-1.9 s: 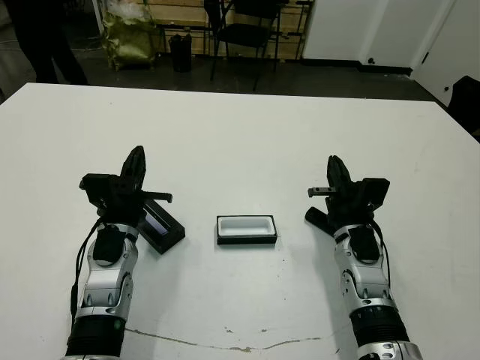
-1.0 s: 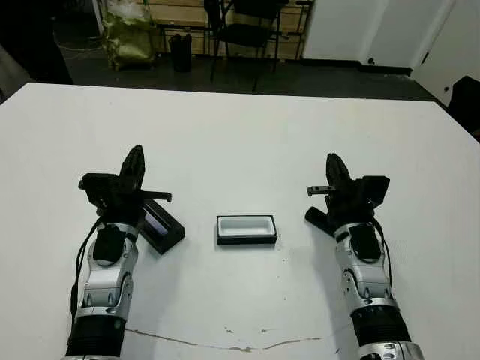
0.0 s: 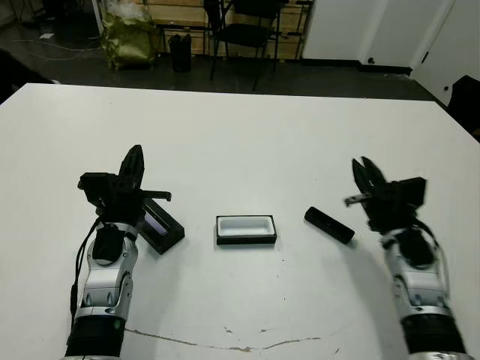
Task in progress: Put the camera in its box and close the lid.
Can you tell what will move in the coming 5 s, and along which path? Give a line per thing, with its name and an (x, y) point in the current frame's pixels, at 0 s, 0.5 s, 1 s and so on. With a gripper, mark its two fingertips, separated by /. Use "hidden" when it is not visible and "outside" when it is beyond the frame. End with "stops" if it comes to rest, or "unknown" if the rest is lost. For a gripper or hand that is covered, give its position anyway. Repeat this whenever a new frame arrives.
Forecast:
black pocket camera: (329, 225) (329, 225) (329, 225) (329, 225) (329, 225) (329, 225) (330, 223) (334, 214) (336, 210) (335, 209) (337, 203)
right gripper: (353, 159)/(362, 156) (361, 162)/(383, 155) (385, 192)/(396, 186) (366, 217)/(390, 199) (349, 227)/(380, 200) (336, 228)/(368, 202) (329, 227)/(358, 204) (334, 222)/(354, 202) (331, 217)/(346, 198) (331, 217)/(342, 201) (334, 211)/(341, 199)

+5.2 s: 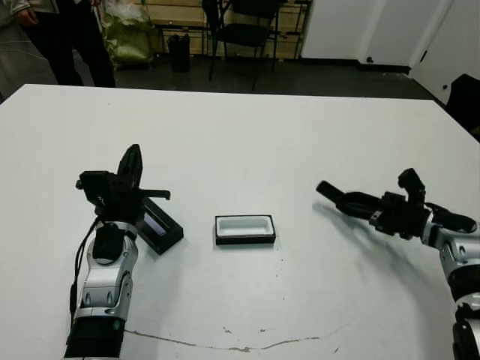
black pocket camera: (340, 198) (307, 171) (264, 182) (255, 199) (251, 208) (251, 213) (248, 216) (244, 220) (244, 222) (246, 220) (248, 221)
right gripper: (336, 205)/(342, 196) (305, 180)/(311, 166) (266, 191)/(266, 173) (259, 208)/(257, 190) (255, 217)/(253, 199) (255, 222)/(253, 204) (252, 225)/(250, 207) (248, 229)/(245, 211) (248, 230)/(245, 212) (251, 228)/(248, 210) (253, 229)/(250, 210)

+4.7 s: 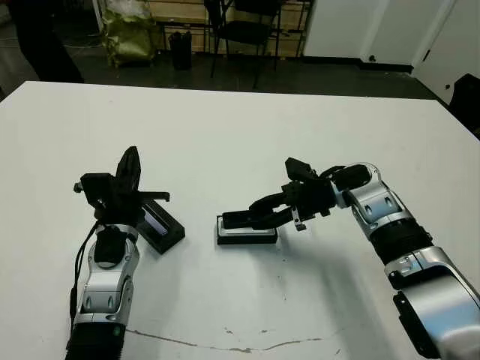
right gripper: (252, 227)/(249, 209) (254, 230)/(251, 211) (255, 232)/(252, 213) (252, 232)/(249, 213) (250, 232)/(247, 213) (250, 235)/(244, 208) (252, 230)/(246, 191) (258, 195)/(260, 156) (264, 181)/(266, 157) (270, 166)/(272, 157) (268, 177)/(270, 171)

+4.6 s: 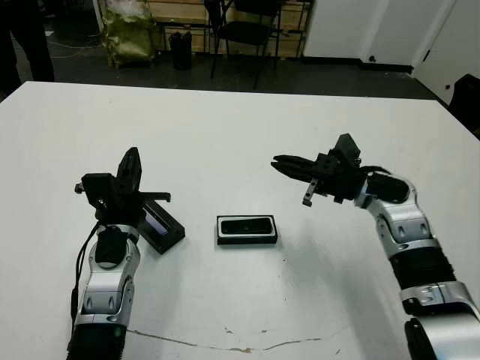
left gripper: (132, 148)/(137, 148) (132, 148)/(137, 148) (132, 148)/(137, 148) (131, 148)/(136, 148) (131, 148)/(136, 148) (132, 148)/(136, 148) (130, 147)/(135, 147) (128, 146)/(132, 146) (119, 147)/(124, 147) (92, 139)/(98, 139) (89, 144)/(93, 146)
right gripper: (271, 164)/(273, 157) (268, 181)/(269, 175) (264, 198)/(265, 192) (260, 213)/(259, 207) (257, 219)/(256, 214) (266, 188)/(266, 184) (293, 154)/(295, 151) (318, 145)/(323, 142) (321, 153)/(326, 151) (325, 154)/(330, 153) (330, 153)/(336, 152)

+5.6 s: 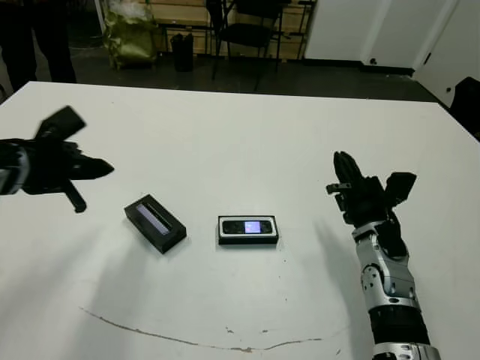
black box lid: (155, 223) (155, 223) (155, 223) (155, 223) (155, 223) (155, 223) (156, 223) (161, 222) (168, 221) (174, 220) (176, 220)
left gripper: (113, 166)/(113, 170) (125, 196)/(127, 199) (107, 203)/(108, 206) (114, 225)/(113, 228) (117, 226)/(116, 229) (120, 226)/(119, 229) (125, 220)/(125, 222) (135, 212)/(133, 215) (144, 205)/(142, 208) (156, 193)/(155, 196) (166, 191)/(164, 195)
right gripper: (336, 152)/(342, 151) (344, 151)/(350, 150) (347, 150)/(353, 149) (351, 147)/(357, 146) (354, 147)/(360, 146) (356, 146)/(363, 146) (358, 150)/(364, 149) (359, 152)/(365, 151) (359, 154)/(365, 153) stops

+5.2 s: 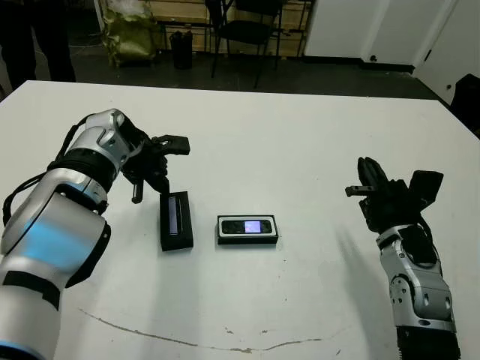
black box lid: (176, 220) (176, 220) (176, 220) (176, 220) (177, 220) (184, 220) (192, 220) (192, 220) (193, 220) (197, 219) (201, 218)
left gripper: (169, 192)/(167, 195) (157, 193)/(155, 196) (145, 193)/(143, 196) (159, 208)/(157, 211) (161, 214)/(160, 217) (168, 214)/(166, 217) (176, 213)/(174, 216) (173, 209)/(172, 212) (177, 204)/(175, 207) (189, 201)/(187, 204) (197, 199)/(195, 202)

